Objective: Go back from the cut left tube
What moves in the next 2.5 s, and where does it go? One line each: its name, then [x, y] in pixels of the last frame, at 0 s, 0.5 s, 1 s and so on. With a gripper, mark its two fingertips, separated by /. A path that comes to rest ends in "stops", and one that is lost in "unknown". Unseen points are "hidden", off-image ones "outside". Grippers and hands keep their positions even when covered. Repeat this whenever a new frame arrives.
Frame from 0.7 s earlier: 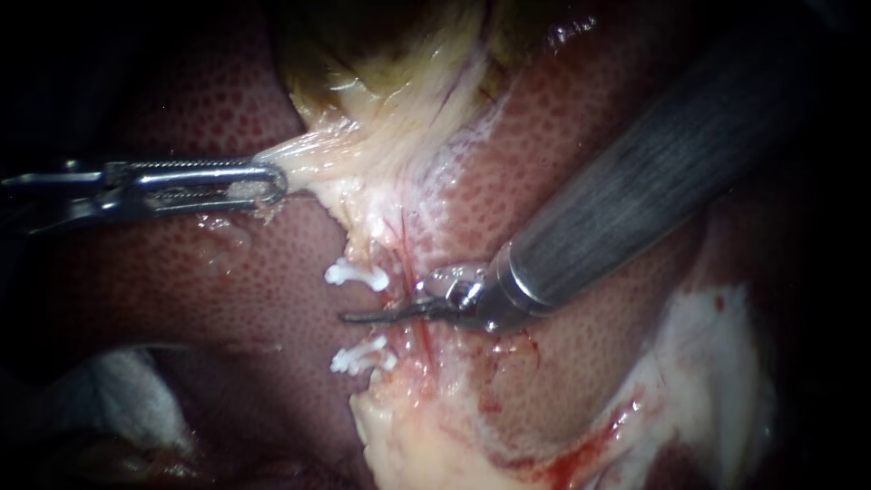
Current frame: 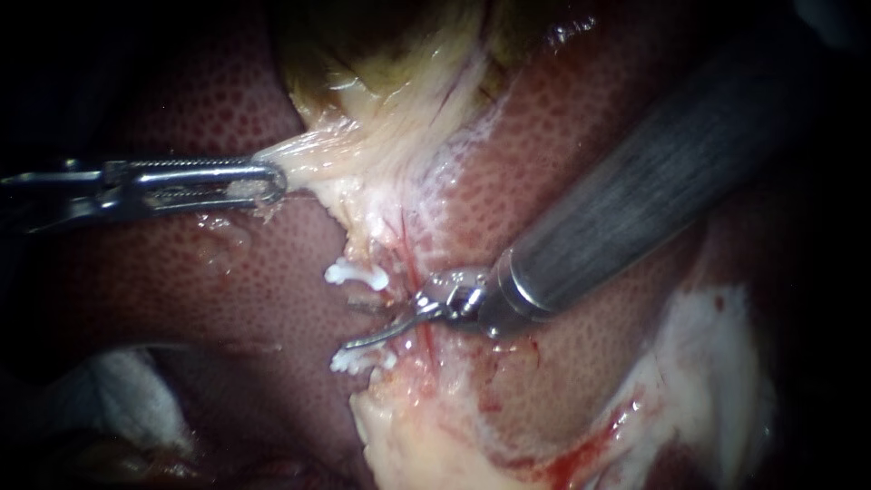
green gallbladder with pale neck: [392, 98] [392, 98] [392, 98] [400, 95] [408, 93] [412, 91]
white surgical clip: [357, 274] [357, 274] [357, 274] [371, 274] [386, 274] [395, 274]
left gripper: [286, 177]/[283, 188] [285, 175]/[282, 186] [284, 173]/[282, 184] [330, 186]/[327, 197] [376, 199]/[373, 210] [403, 207]/[400, 218]
right gripper: [348, 304]/[343, 347] [435, 277]/[438, 328] [523, 250]/[533, 309] [524, 251]/[535, 312] stops

